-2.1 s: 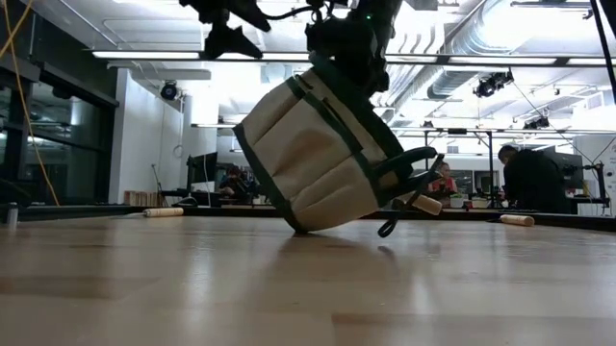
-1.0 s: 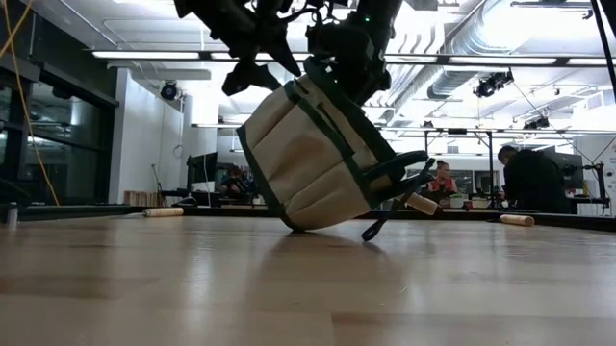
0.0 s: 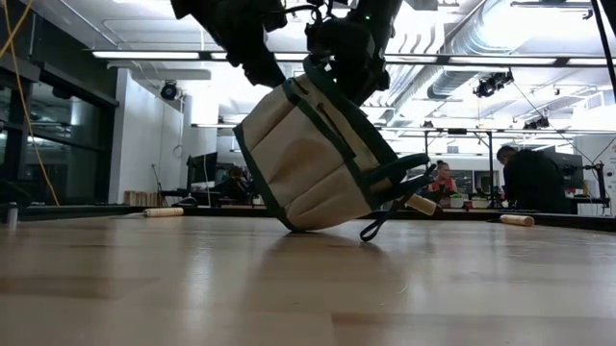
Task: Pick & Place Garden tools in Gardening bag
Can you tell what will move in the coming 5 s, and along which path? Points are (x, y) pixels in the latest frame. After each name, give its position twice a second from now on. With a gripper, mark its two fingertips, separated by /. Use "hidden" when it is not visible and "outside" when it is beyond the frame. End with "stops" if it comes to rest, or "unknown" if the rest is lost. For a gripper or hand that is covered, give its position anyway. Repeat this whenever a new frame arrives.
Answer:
beige and green gardening bag: (320, 151) (322, 150) (322, 151) (321, 152) (310, 152) (299, 153) (295, 154) (294, 154) (292, 156) (291, 158) (299, 157)
wooden-handled garden tool: (398, 194) (403, 195) (404, 195) (403, 195) (389, 201) (375, 206) (370, 209) (369, 209) (368, 210) (367, 210) (374, 207)
robot's left gripper: (288, 91)/(284, 80) (292, 96)/(287, 85) (294, 102)/(289, 92) (288, 100)/(287, 100) (273, 111)/(273, 111) (265, 120)/(265, 120) stops
robot's right gripper: (339, 121)/(341, 122) (341, 121)/(342, 123) (339, 121)/(341, 122) (338, 120)/(340, 121) (337, 111)/(348, 120) (374, 107)/(390, 118) (380, 104)/(410, 114) (359, 144)/(381, 146) (343, 156)/(358, 154) (368, 179)/(370, 178) (377, 143)/(377, 143)

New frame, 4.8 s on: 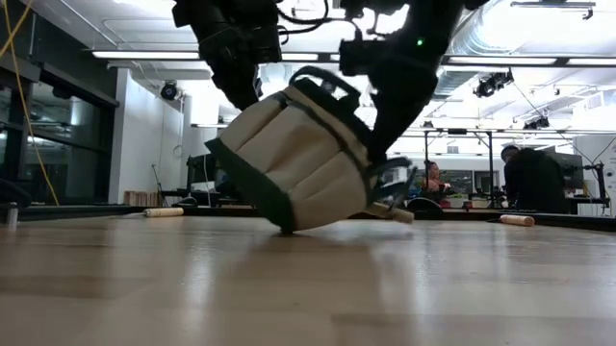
beige and green gardening bag: (294, 156) (308, 160) (310, 159) (323, 157) (326, 159) (325, 160) stops
wooden-handled garden tool: (372, 208) (377, 207) (371, 199) hidden hidden hidden (354, 219) stops
robot's left gripper: (262, 121)/(262, 121) (266, 136)/(266, 136) (264, 144)/(264, 144) (266, 152)/(266, 152) (267, 160)/(267, 160) (267, 120)/(265, 118) (298, 70)/(301, 65) (320, 96)/(320, 88) (341, 116)/(341, 111) (351, 107)/(351, 102) (367, 99)/(367, 95)
robot's right gripper: (373, 158)/(373, 158) (378, 141)/(378, 140) (376, 133)/(376, 133) (379, 120)/(379, 120) (380, 116)/(380, 116) (383, 119)/(383, 119) (382, 118)/(381, 118) (383, 119)/(383, 119) stops

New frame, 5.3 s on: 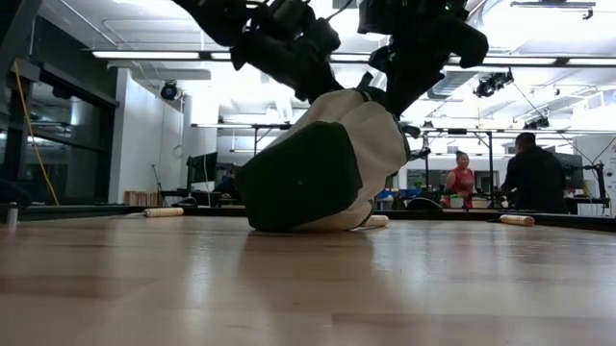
beige and green gardening bag: (322, 163) (321, 163) (303, 166) (297, 168) (297, 168) (297, 168) (297, 169) (297, 170) (291, 165) (267, 153) (269, 147)
robot's left gripper: (359, 105)/(359, 104) (342, 88)/(342, 88) (337, 91)/(337, 91) (330, 71)/(330, 71) (328, 73)/(328, 73) (326, 76)/(326, 75) (322, 79)/(322, 79) (323, 75)/(323, 75) (324, 32)/(324, 32) outside outside
robot's right gripper: (387, 120)/(387, 120) (387, 120)/(387, 120) (400, 99)/(399, 107) (369, 101)/(385, 117) (349, 90)/(366, 116) (345, 119)/(345, 120) (338, 129)/(338, 129) (344, 175)/(344, 175) (342, 190)/(342, 190) (353, 228)/(353, 228) (413, 237)/(413, 237)

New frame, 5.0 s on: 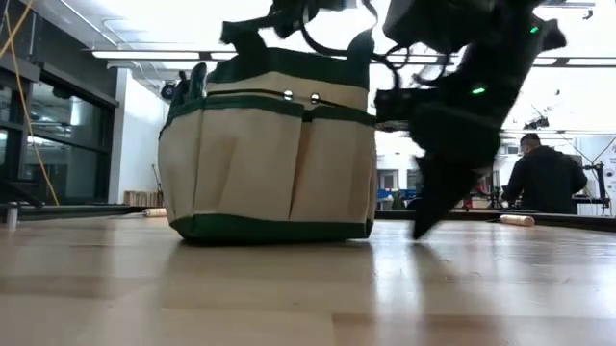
robot's left gripper: outside (298, 61)/(298, 61) (294, 39)/(294, 39) (293, 19)/(293, 18) outside (315, 0)/outside (262, 18)/(269, 5) (216, 71)/(227, 72) (189, 160)/(202, 160) (171, 192)/(184, 193) (164, 208)/(177, 210)
robot's right gripper: (413, 237)/(413, 237) (487, 186)/(487, 186) (461, 166)/(461, 166) (447, 168)/(447, 168) (445, 167)/(445, 167) (444, 168)/(444, 168) (445, 170)/(445, 170) (436, 171)/(436, 171) (425, 173)/(425, 173) (413, 171)/(414, 172) (411, 170)/(415, 173)

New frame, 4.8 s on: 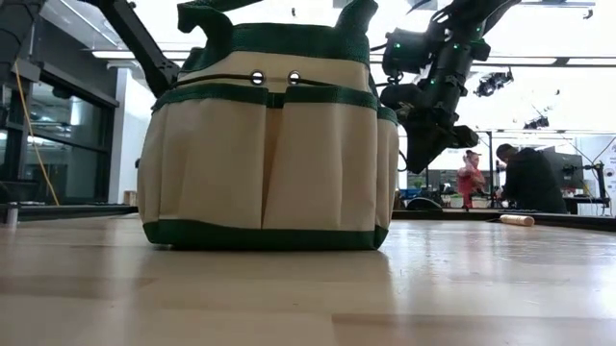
robot's left gripper: (167, 206)/(179, 208) (166, 209)/(178, 210) (162, 219)/(172, 220) (164, 216)/(168, 216) (191, 144)/(195, 142) (209, 63)/(214, 61) outside outside outside outside outside
robot's right gripper: (411, 170)/(415, 173) (406, 169)/(410, 171) (405, 169)/(409, 171) (405, 169)/(409, 171) (405, 169)/(409, 171) (399, 167)/(403, 169) (398, 167)/(402, 169) (394, 165)/(397, 167) (381, 159)/(384, 160) (376, 156)/(380, 158) (375, 155)/(378, 157)

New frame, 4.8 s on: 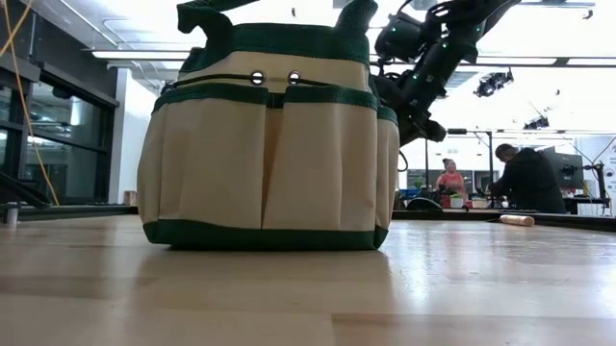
wooden-handled metal trowel: hidden hidden (245, 2) (265, 4) (285, 5) (303, 6) (321, 7) (331, 7) stops
robot's right gripper: (375, 155)/(378, 157) (375, 155)/(378, 157) (374, 155)/(378, 157) (374, 155)/(378, 157) (374, 155)/(378, 157) (374, 155)/(378, 157) (371, 152)/(374, 154) (369, 151)/(373, 153) (360, 144)/(364, 147) (389, 99)/(391, 103) outside

